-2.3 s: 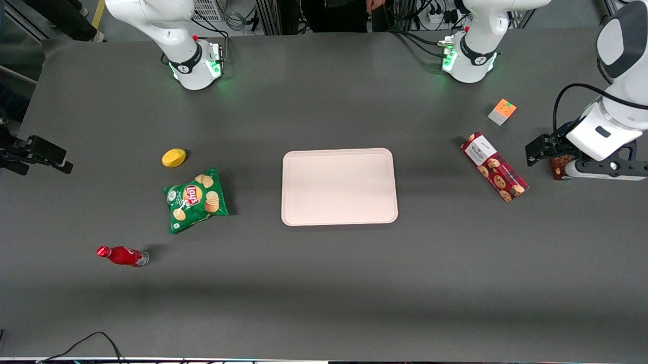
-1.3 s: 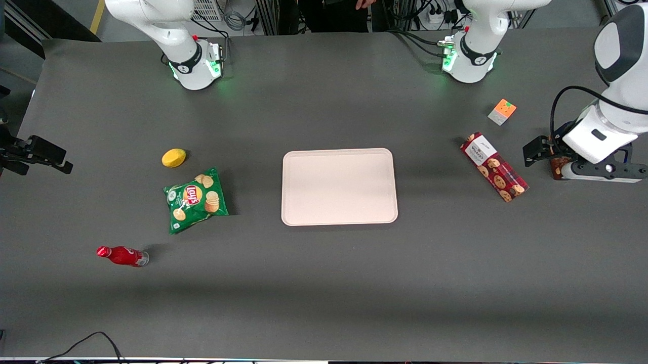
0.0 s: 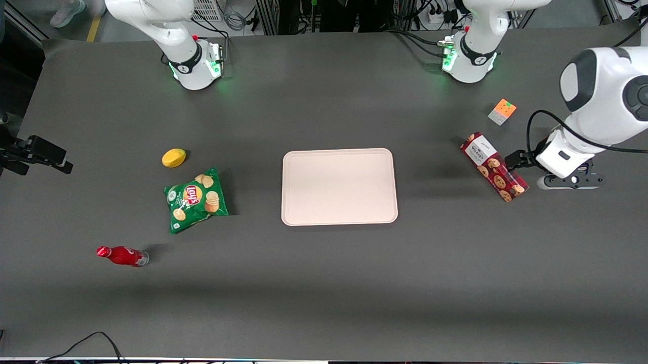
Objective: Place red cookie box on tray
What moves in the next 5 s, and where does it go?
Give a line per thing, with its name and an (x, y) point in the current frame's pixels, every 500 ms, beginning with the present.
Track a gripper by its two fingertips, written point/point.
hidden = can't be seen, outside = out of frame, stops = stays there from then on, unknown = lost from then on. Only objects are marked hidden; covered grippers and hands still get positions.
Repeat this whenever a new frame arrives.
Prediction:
red cookie box: (494, 167) (494, 167) (494, 167) (494, 167) (494, 167) (494, 167) (492, 167) (490, 170) (505, 163) (527, 148) (475, 140)
gripper: (509, 169)/(543, 168) (501, 172)/(528, 162) (499, 174)/(520, 157) (497, 174)/(515, 157) (493, 173)/(511, 156) (489, 175)/(506, 159) (485, 174)/(498, 163) (484, 172)/(489, 168) (499, 166)/(505, 162) (519, 153)/(527, 148) (471, 144)/(481, 141)

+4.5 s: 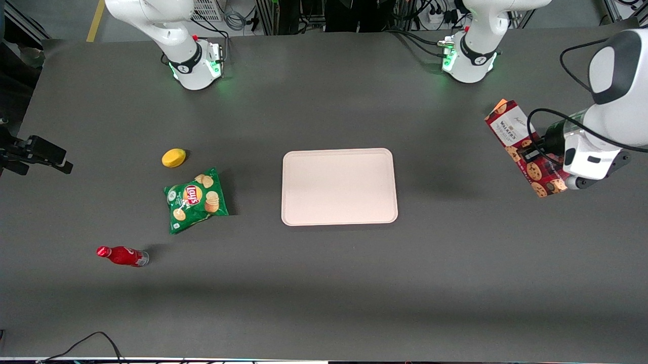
red cookie box: (528, 149) (476, 141) (423, 139) (382, 150) (378, 169) (377, 179) stops
gripper: (519, 153)/(527, 148) (472, 144)/(482, 142) (413, 141)/(423, 140) (377, 151)/(385, 151) (371, 172)/(379, 172) (372, 182)/(380, 182) (371, 183)/(379, 183) (371, 182)/(379, 181) (365, 182)/(385, 180) (363, 183)/(389, 180) (366, 188)/(395, 184)

